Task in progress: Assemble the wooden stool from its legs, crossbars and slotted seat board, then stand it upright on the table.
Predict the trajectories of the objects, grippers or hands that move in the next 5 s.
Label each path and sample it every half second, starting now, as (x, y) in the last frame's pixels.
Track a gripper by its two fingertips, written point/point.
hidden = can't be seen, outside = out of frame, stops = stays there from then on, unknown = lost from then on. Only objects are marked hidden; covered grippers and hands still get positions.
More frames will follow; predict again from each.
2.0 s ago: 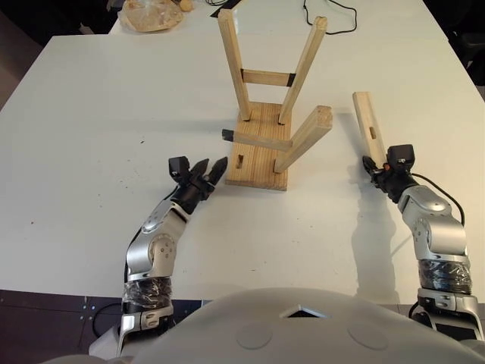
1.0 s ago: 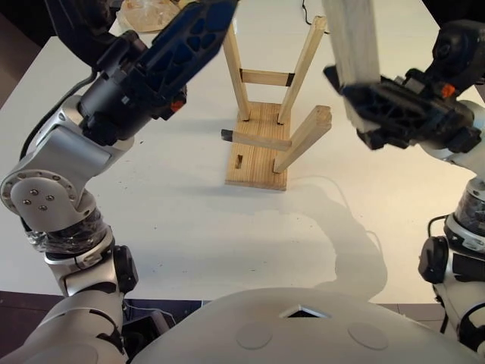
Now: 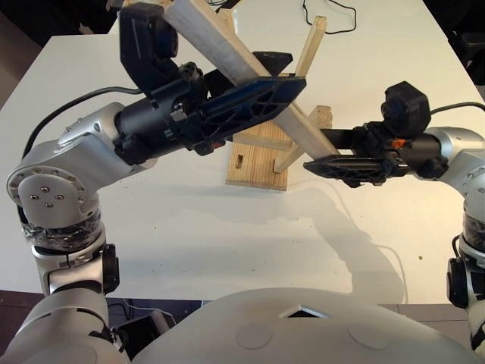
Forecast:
wooden stool: (271, 117) (271, 117) (271, 117) (275, 116) (282, 115) (290, 115) (289, 112) (286, 104) (283, 102) (286, 114) (284, 114)
wooden stool leg: (255, 83) (251, 86) (137, 33) (149, 82) (188, 140) (213, 136) (234, 131) (232, 119) (227, 116) (237, 133) (241, 134)
left gripper: (305, 81)/(292, 56) (297, 78)/(287, 61) (97, 13)/(89, 10) (125, 64)/(115, 61) (198, 126)/(186, 120) (226, 124)/(217, 115) (250, 124)/(242, 111) (249, 114)/(242, 99) (244, 113)/(238, 97) (255, 132)/(250, 114) (260, 134)/(254, 116)
right gripper: (303, 165)/(303, 135) (301, 168)/(300, 138) (352, 28)/(385, 23) (355, 41)/(381, 40) (346, 95)/(357, 91) (338, 134)/(347, 128) (332, 136)/(342, 130) (323, 137)/(335, 131) stops

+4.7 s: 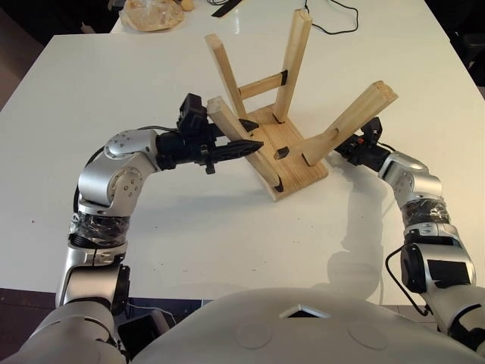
wooden stool: (287, 121) (281, 109) (274, 100) (265, 98) (256, 96) (251, 95) stops
wooden stool leg: (246, 144) (238, 128) (234, 119) (232, 119) (231, 120) (229, 117) (223, 119) (225, 118) (221, 121) (213, 120) (213, 118)
left gripper: (264, 143)/(258, 125) (258, 128)/(251, 110) (254, 118)/(245, 101) (253, 119)/(242, 102) (251, 119)/(240, 103) (249, 117)/(238, 101) (243, 121)/(233, 103) (245, 122)/(235, 103) (240, 127)/(233, 107) (220, 135)/(206, 115) (174, 99)/(159, 98)
right gripper: (324, 140)/(334, 134) (325, 137)/(338, 132) (315, 132)/(327, 128) (285, 122)/(293, 119) (255, 113)/(258, 110) (262, 56)/(264, 53) (254, 79)/(257, 76) (335, 47)/(339, 46) (330, 65)/(333, 63) (320, 77)/(323, 75) (345, 65)/(348, 63)

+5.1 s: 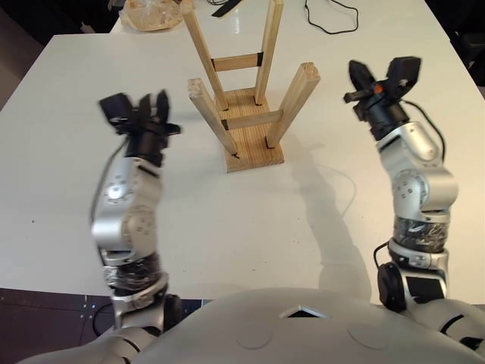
wooden stool: (251, 98) (248, 100) (247, 101) (247, 101) (247, 101) (259, 105) (279, 113) (286, 116) stops
wooden stool leg: (214, 118) (209, 120) (207, 121) (207, 121) (207, 121) (216, 109) (230, 89) (236, 81) stops
left gripper: (164, 90)/(149, 94) (139, 79)/(131, 82) (181, 30)/(173, 31) (188, 5)/(180, 6) (144, 13)/(136, 16) (154, 61)/(147, 63) (199, 135)/(195, 134) (208, 162)/(205, 161) (218, 170)/(216, 169) (225, 170)/(222, 168) (227, 171)/(225, 168)
right gripper: (350, 62)/(354, 61) (373, 36)/(377, 34) (320, 10)/(325, 9) (285, 21)/(290, 20) (295, 55)/(299, 53) (281, 98)/(283, 96) (250, 146)/(251, 144) (261, 160)/(263, 157) (344, 151)/(346, 149) (334, 160)/(335, 158) (331, 168)/(332, 166)

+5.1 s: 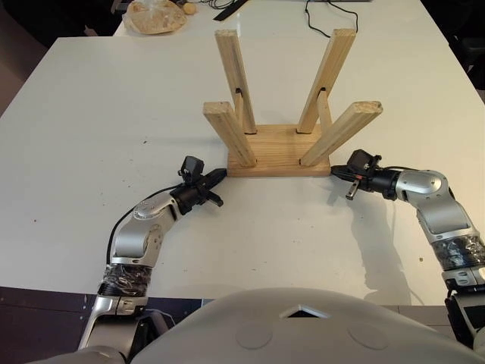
wooden stool: (283, 119) (268, 159) (271, 152) (271, 149) (270, 149) (273, 146) (274, 146) (272, 128) (257, 82) (261, 29) (260, 46)
wooden stool leg: (237, 83) (216, 122) (225, 118) (230, 127) (232, 140) (232, 140) (232, 140) (232, 127) (211, 101) (215, 64) (219, 88)
left gripper: (227, 171)/(225, 168) (210, 215)/(208, 212) (205, 212)/(203, 209) (200, 191)/(198, 188) (196, 176)/(192, 173) (199, 193)/(189, 183) (223, 195)/(213, 179) (227, 177)/(219, 162) (183, 91)/(182, 98) (163, 13)/(168, 28) (178, 29)/(181, 44)
right gripper: (330, 170)/(331, 168) (327, 215)/(327, 212) (335, 212)/(336, 209) (339, 194)/(339, 191) (339, 181)/(341, 176) (335, 188)/(341, 173) (319, 191)/(328, 172) (316, 178)/(324, 162) (311, 115)/(317, 121) (347, 21)/(339, 38) (328, 27)/(322, 47)

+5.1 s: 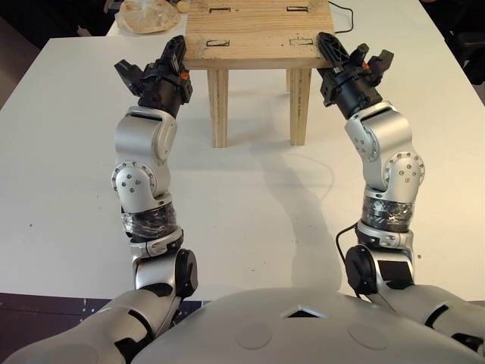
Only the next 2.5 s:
left gripper: (182, 36)/(184, 52) (170, 35)/(167, 49) (153, 70)/(142, 77) (167, 118)/(151, 121) (169, 110)/(155, 113) (173, 102)/(158, 105)
right gripper: (321, 33)/(316, 55) (345, 20)/(358, 40) (364, 41)/(402, 52) (337, 97)/(375, 98) (334, 100)/(367, 103) (338, 105)/(366, 109)

